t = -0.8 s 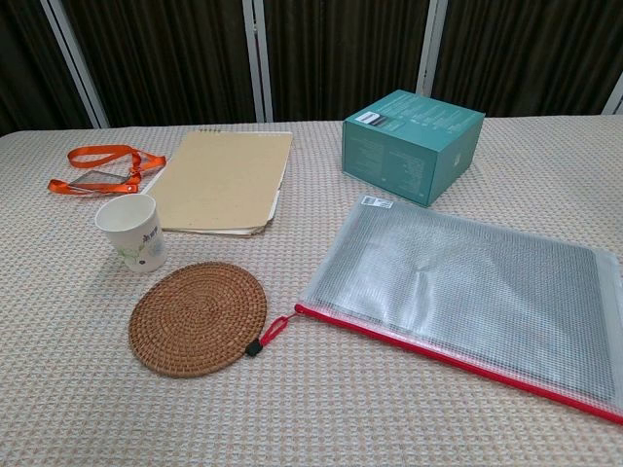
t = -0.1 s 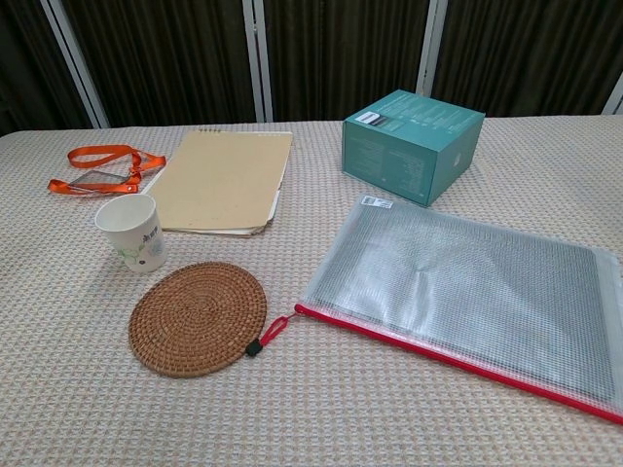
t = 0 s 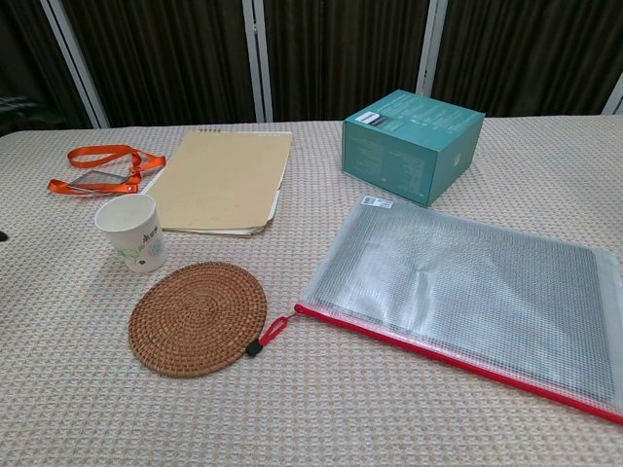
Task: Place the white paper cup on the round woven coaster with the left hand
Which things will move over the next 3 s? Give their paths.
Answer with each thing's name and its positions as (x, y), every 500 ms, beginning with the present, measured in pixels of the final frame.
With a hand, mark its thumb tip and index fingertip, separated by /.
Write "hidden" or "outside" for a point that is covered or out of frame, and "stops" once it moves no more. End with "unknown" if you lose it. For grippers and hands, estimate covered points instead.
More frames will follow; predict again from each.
white paper cup: (133, 233) (133, 233) (135, 233) (152, 213) (181, 263) (191, 280) (194, 283)
left robot hand: (8, 238)/(56, 117) (110, 252)/(162, 167) (123, 251)/(156, 196) (141, 234)/(171, 180) (168, 284)/(206, 229) (127, 259)/(177, 168) (79, 220)/(140, 93)

